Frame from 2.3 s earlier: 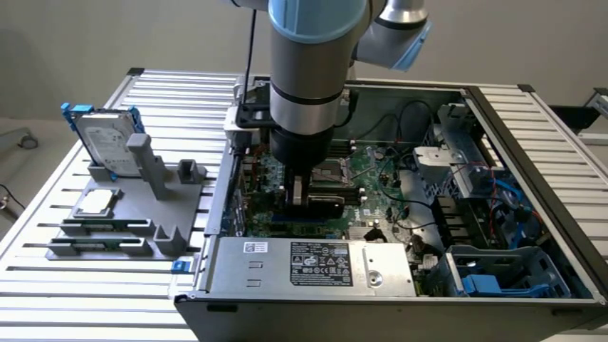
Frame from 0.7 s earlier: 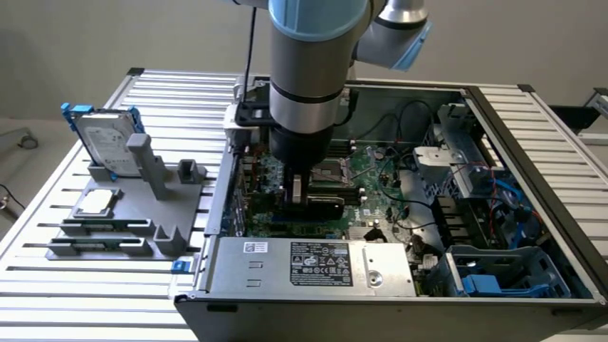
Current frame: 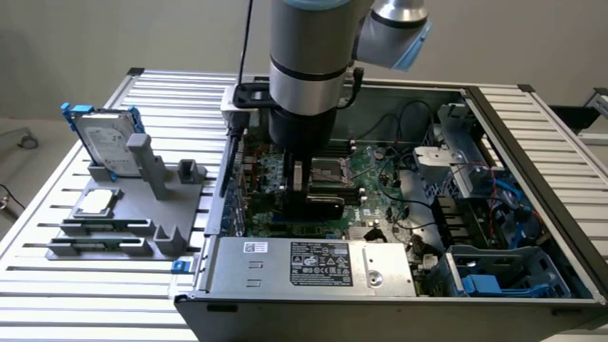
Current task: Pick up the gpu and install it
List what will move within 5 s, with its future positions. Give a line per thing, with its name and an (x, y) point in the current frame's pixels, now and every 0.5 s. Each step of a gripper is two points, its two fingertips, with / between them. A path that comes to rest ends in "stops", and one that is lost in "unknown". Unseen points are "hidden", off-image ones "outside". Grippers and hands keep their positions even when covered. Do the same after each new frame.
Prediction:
gripper: (293, 183)/(293, 199) (294, 177)/(294, 188) (294, 182)/(294, 182) (294, 182)/(294, 182) (294, 182)/(294, 182) (294, 182)/(294, 182) (294, 183)/(294, 184) (294, 187)/(294, 187) stops

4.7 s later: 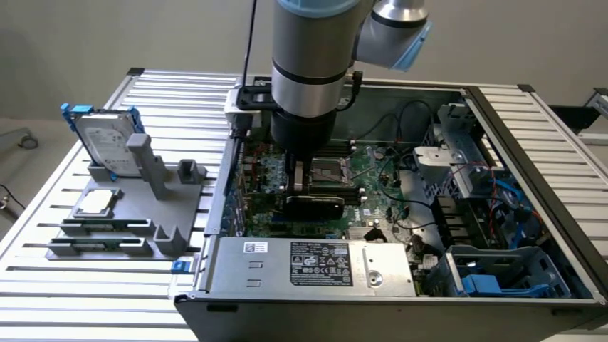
gripper: (294, 190)/(294, 191) (294, 190)/(294, 190) (294, 190)/(294, 190) (293, 190)/(293, 190) (293, 191)/(293, 191) (293, 191)/(293, 192) (292, 192)/(292, 192) (292, 187)/(292, 187) (287, 185)/(287, 185) (276, 184)/(276, 184) (266, 183)/(266, 183)

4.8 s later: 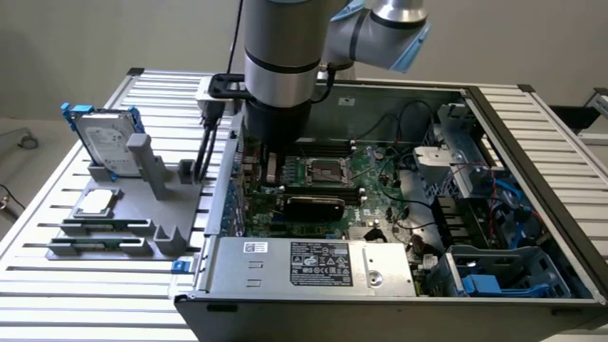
gripper: (270, 183)/(270, 183) (261, 182)/(261, 182) (258, 180)/(258, 181) (257, 179)/(257, 179) (255, 180)/(255, 181) (252, 181)/(252, 181) (250, 181)/(250, 181) stops

